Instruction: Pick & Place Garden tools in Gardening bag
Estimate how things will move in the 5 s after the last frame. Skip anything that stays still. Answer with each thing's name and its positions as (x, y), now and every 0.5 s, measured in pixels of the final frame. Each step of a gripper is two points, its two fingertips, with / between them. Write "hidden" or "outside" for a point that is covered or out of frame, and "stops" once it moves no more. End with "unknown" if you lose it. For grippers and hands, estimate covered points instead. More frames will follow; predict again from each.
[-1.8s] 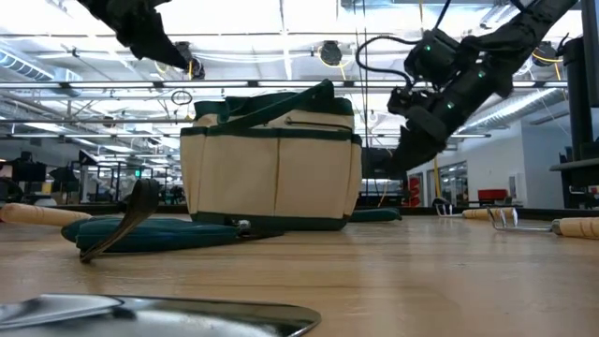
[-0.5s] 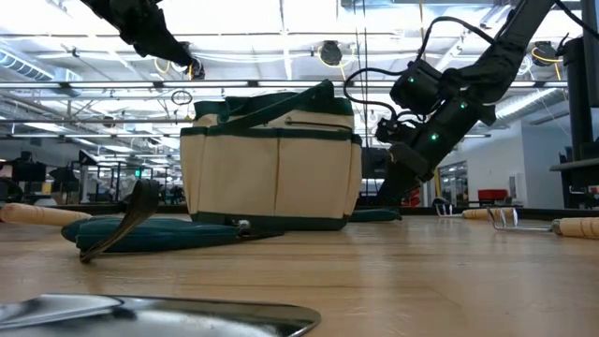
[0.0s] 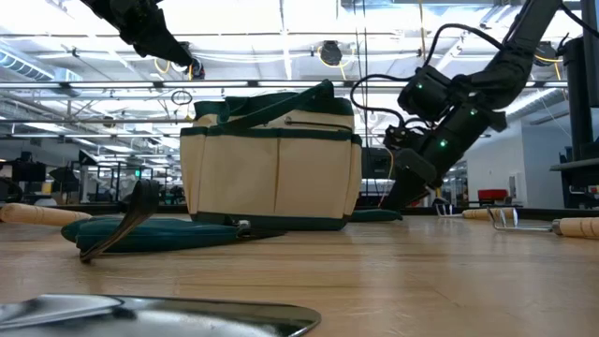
green-handled garden snips: (353, 215) (356, 215) (353, 214) (351, 214) (350, 215) (349, 215) (349, 215) (352, 216) (351, 214) (350, 199) hidden
robot's right gripper: (385, 209)/(389, 209) (390, 213)/(393, 213) (391, 212)/(391, 212) (383, 206)/(383, 206) (372, 196)/(374, 198) (376, 199)/(379, 199) (378, 202)/(381, 202) (376, 229)/(379, 227) (378, 229)/(378, 229) (368, 196)/(368, 196) (360, 174)/(361, 174)

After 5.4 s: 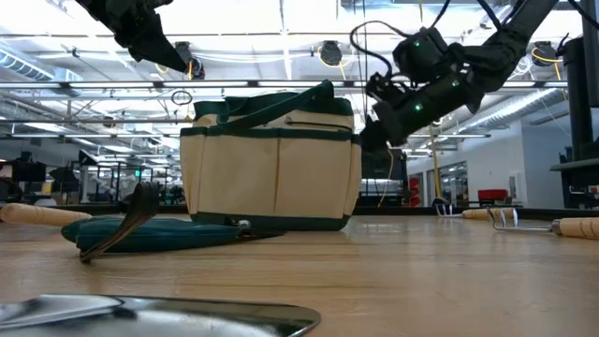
beige and green gardening bag: (271, 164) (271, 164) (271, 164) (271, 164) (271, 164) (271, 164) (276, 165) (283, 167) (285, 167) (294, 159) (303, 151)
green-handled garden snips: hidden hidden (307, 60) (295, 31) (261, 63) (260, 90) (268, 102) (276, 111) hidden hidden hidden
robot's right gripper: (344, 150)/(345, 150) (331, 117)/(332, 118) (319, 76)/(319, 78) (304, 41)/(304, 45) (276, 83)/(276, 85) (288, 119)/(288, 121) (297, 133)/(298, 133) (304, 122)/(304, 121) (309, 129)/(309, 129) (319, 144)/(318, 143) (324, 154)/(321, 152)

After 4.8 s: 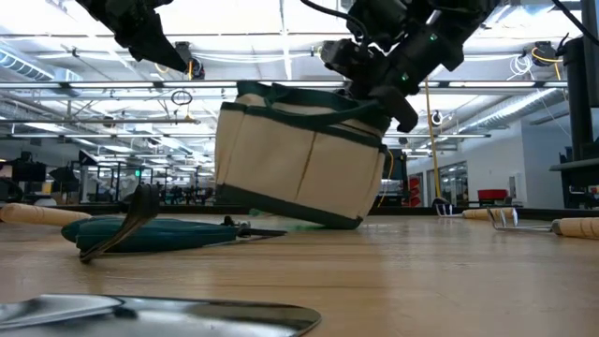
beige and green gardening bag: (302, 155) (305, 145) (298, 152) (295, 157) (291, 163) stops
robot's left gripper: (187, 70)/(187, 69) (187, 70)/(187, 69) (187, 70)/(187, 69) (187, 70)/(187, 69) (191, 76)/(191, 74) (202, 95)/(202, 93) (193, 121)/(191, 117) (187, 134)/(182, 121) (180, 179)/(178, 166) (170, 209)/(169, 196) (168, 205)/(166, 196)
robot's right gripper: (323, 151)/(321, 150) (325, 157)/(322, 154) (317, 147)/(311, 142) (310, 121)/(306, 118) (304, 111)/(301, 108) (304, 112)/(302, 108) (311, 83)/(308, 80) (355, 59)/(352, 63) (350, 64)/(348, 67) (344, 60)/(344, 61) (341, 51)/(342, 51)

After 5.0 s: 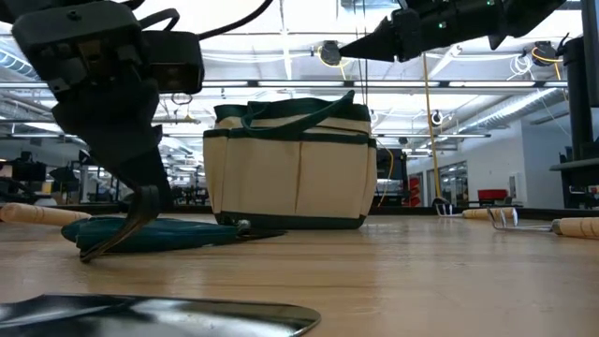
green pruning shears with wrist strap: (170, 234) (177, 222) (183, 209) (190, 197) (192, 127) (193, 57) (188, 29) (181, 11) (193, 4) (217, 4) (240, 19)
robot's left gripper: (168, 205)/(166, 196) (160, 237)/(156, 234) (160, 242)/(157, 242) (175, 200)/(172, 198) (201, 118)/(198, 115) (190, 71)/(183, 66) (187, 17)/(180, 10) outside (216, 21)/(212, 17) (251, 13)/(249, 11) outside
robot's right gripper: (341, 51)/(342, 51) (342, 54)/(342, 54) (342, 55)/(343, 56) (343, 57)/(343, 58) (347, 70)/(347, 72) (348, 74)/(349, 77) (349, 75)/(349, 79) stops

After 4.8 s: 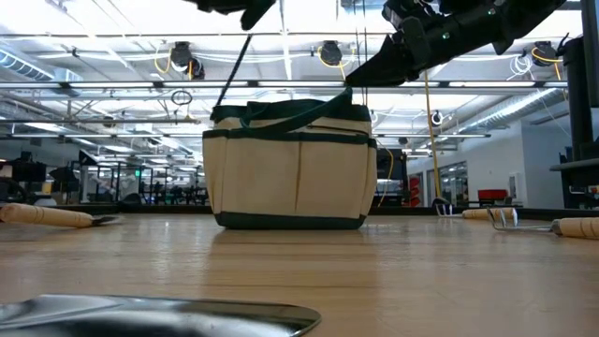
beige and green gardening bag: (290, 165) (290, 165) (290, 165) (286, 163) (275, 158) (271, 161) (271, 166) (275, 167) stops
green pruning shears with wrist strap: (232, 4) (252, 41) (272, 79) (284, 101) hidden hidden hidden hidden hidden hidden hidden
robot's left gripper: outside outside (312, 62)/(312, 62) (280, 122)/(279, 122) (255, 151)/(253, 152) (252, 153)/(250, 154) (254, 153)/(249, 154) (260, 148)/(256, 149) (263, 145)/(259, 146) (268, 138)/(264, 139) (274, 118)/(270, 119)
robot's right gripper: (348, 79)/(349, 82) (348, 79)/(349, 82) (349, 82)/(350, 85) (352, 88)/(352, 91) (352, 88)/(352, 91) (352, 88)/(352, 91) (352, 88)/(352, 91) (356, 96)/(356, 98) (359, 101)/(359, 103) (364, 109)/(364, 111) (364, 112)/(365, 115)

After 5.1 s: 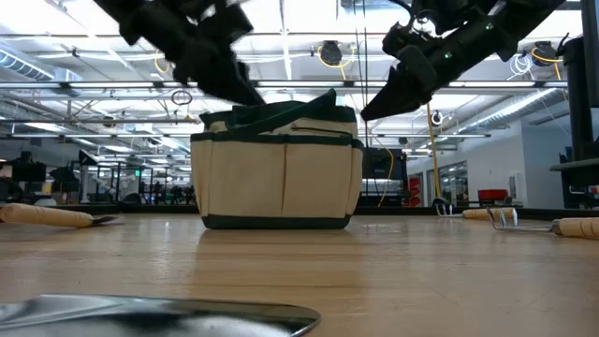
wooden-handled hand rake: (475, 213) (475, 213) (475, 213) (475, 213) (475, 213) (475, 213) (475, 213) (474, 213) (469, 213) (458, 211) (432, 197)
robot's left gripper: (270, 107)/(267, 107) (254, 63)/(253, 62) (238, 83)/(238, 84) stops
robot's right gripper: (364, 114)/(365, 117) (367, 122)/(370, 125) (398, 148)/(405, 148) (423, 163)/(431, 162) (449, 179)/(458, 178) (466, 196)/(476, 194) (468, 197)/(479, 195) (469, 214)/(479, 213) (470, 214)/(477, 213) (463, 210)/(468, 209) (430, 194)/(433, 195)

